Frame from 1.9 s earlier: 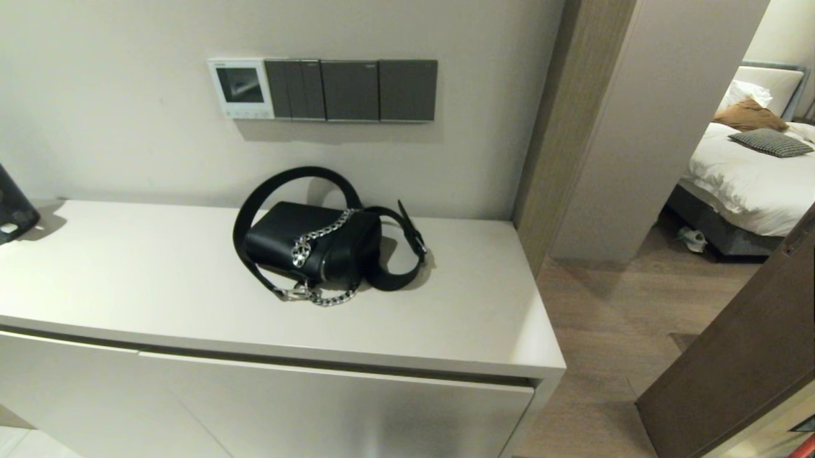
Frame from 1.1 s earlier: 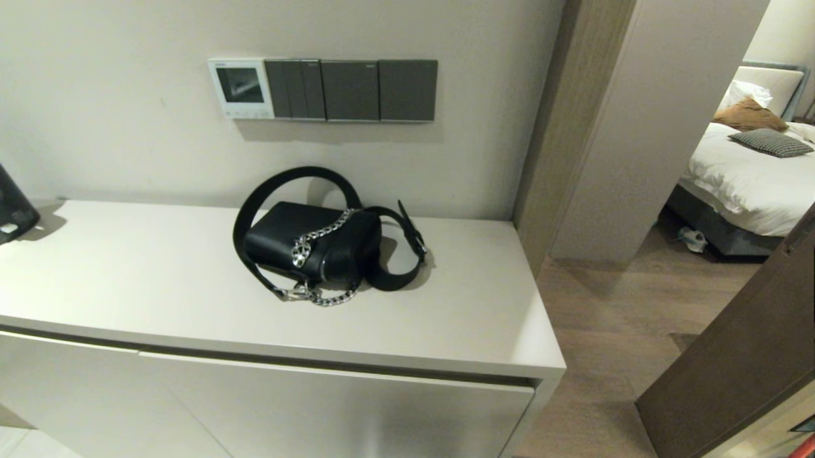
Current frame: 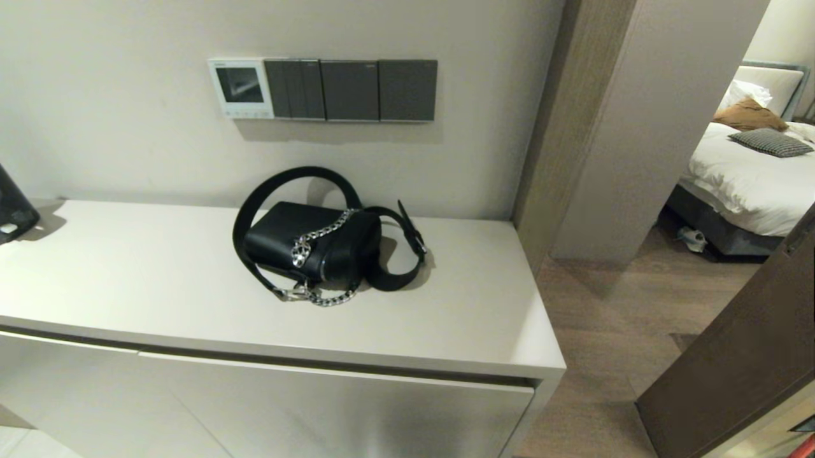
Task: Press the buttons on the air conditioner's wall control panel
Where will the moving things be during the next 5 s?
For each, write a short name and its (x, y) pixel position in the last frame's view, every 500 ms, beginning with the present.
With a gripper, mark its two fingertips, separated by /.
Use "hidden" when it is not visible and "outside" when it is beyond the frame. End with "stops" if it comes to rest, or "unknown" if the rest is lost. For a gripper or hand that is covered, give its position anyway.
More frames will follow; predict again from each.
robot's left gripper: outside (148, 98)/(149, 98) (225, 106)/(227, 106) (251, 114)/(252, 114) (260, 119)/(261, 119) (266, 122)/(267, 122) (267, 122)/(268, 122) (265, 116)/(266, 116) (265, 115)/(266, 115) (262, 119)/(263, 119) (253, 110)/(254, 110)

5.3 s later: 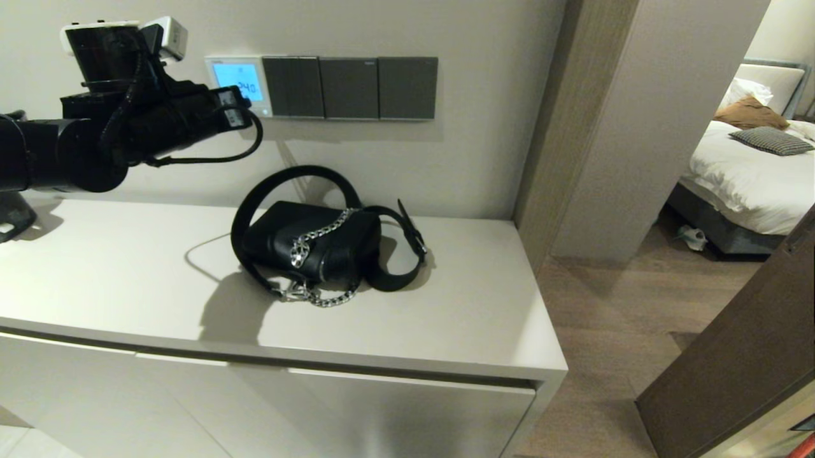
robot's left gripper: (244, 102)/(245, 102) (234, 103)/(235, 103) (236, 108)/(237, 108) (241, 111)/(242, 111) (248, 113)/(249, 113) stops

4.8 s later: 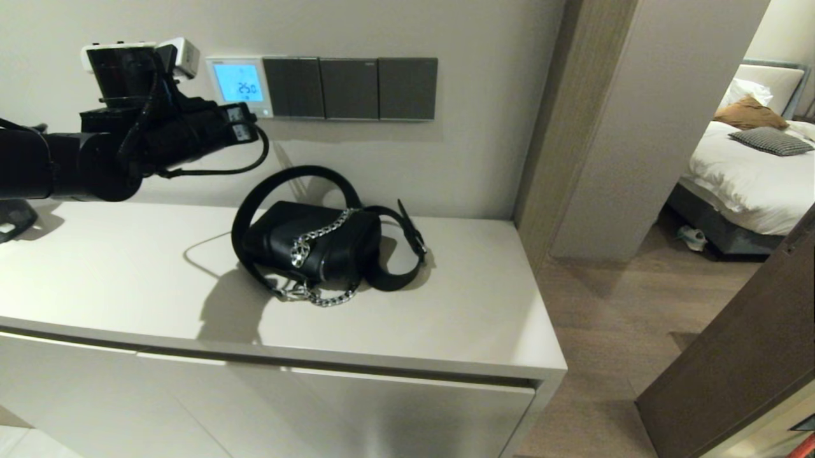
robot's left gripper: (251, 116)/(252, 116) (250, 115)/(251, 115) (253, 119)/(254, 119) (252, 118)/(253, 118) (231, 110)/(232, 109) (143, 118)/(144, 118) (3, 199)/(5, 198) outside outside/(1, 429) outside outside

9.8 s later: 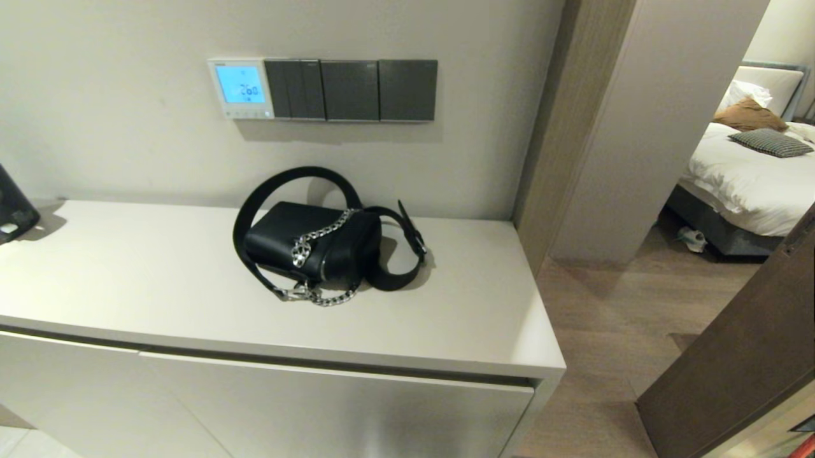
robot's left gripper: outside outside (55, 120)/(56, 120) (201, 98)/(203, 98) (238, 106)/(239, 105) (255, 115)/(256, 115) (264, 118)/(265, 118) (270, 121)/(271, 120) (267, 117)/(267, 117) (265, 116)/(266, 116) (259, 115)/(260, 115)

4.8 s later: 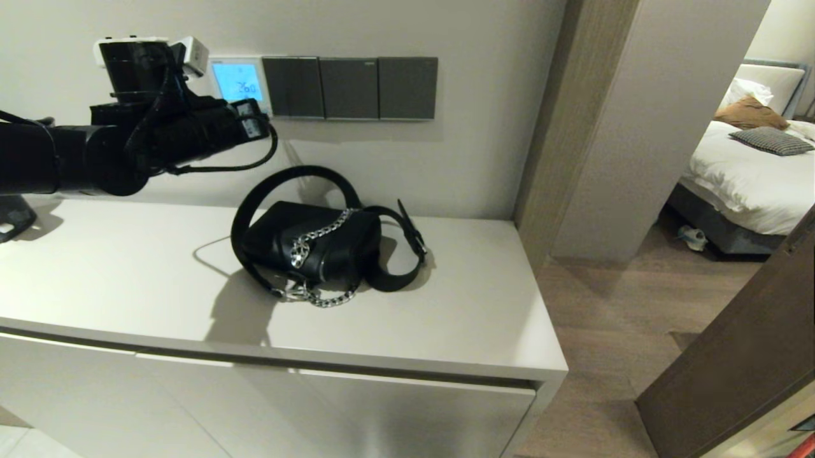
robot's left gripper: (262, 117)/(263, 117) (260, 115)/(260, 115) (255, 118)/(256, 118) (247, 110)/(248, 110) (264, 111)/(265, 111) (272, 119)/(273, 119) (265, 116)/(266, 116) (265, 117)/(266, 116) (262, 118)/(263, 118) (250, 111)/(251, 111) (217, 104)/(218, 104)

